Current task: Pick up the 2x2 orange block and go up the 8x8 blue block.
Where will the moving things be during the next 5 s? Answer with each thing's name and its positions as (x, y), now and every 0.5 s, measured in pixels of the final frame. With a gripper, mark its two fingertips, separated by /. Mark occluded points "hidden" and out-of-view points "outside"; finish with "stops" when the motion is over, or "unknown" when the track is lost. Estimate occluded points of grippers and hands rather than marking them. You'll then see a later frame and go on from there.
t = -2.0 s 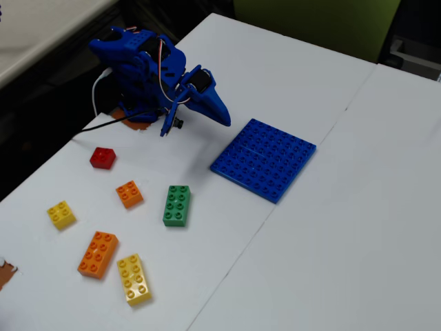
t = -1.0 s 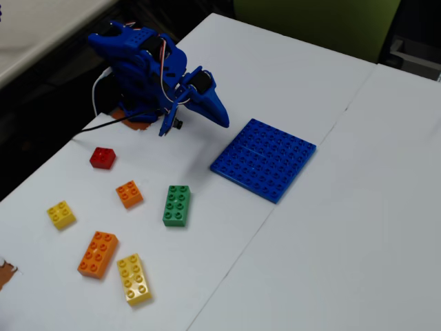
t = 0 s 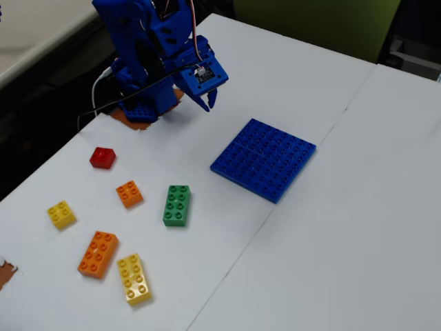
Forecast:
orange 2x2 block: (130, 194) (130, 194) (130, 194) (130, 194) (130, 194) (130, 194) (130, 194) (129, 194) (129, 193) (130, 186) (141, 169)
blue robot gripper: (209, 112)/(212, 108) (179, 123)/(186, 117) (143, 143)/(155, 134) (115, 167)/(132, 154) (106, 184)/(126, 168) (110, 195)/(133, 177) (115, 201)/(141, 182) (118, 202)/(143, 185) (118, 201)/(141, 186) (120, 195)/(141, 181) (130, 179)/(151, 162)

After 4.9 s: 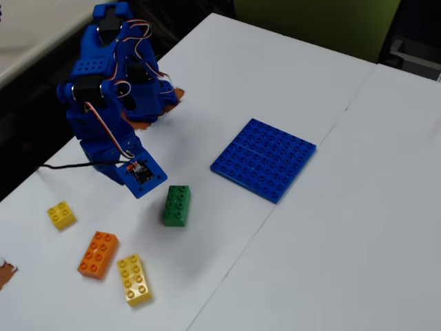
orange 2x2 block: (134, 173) (166, 151) (217, 128) (251, 117) (259, 119) (264, 122) (263, 126) (263, 128) (263, 129) stops
blue robot gripper: (123, 184)/(145, 167) (156, 160)/(175, 144) (207, 139)/(225, 119) (241, 128)/(256, 108) (249, 130)/(264, 111) (254, 132)/(269, 114) (253, 135)/(268, 117) (253, 137)/(268, 120) (253, 138)/(268, 121) stops

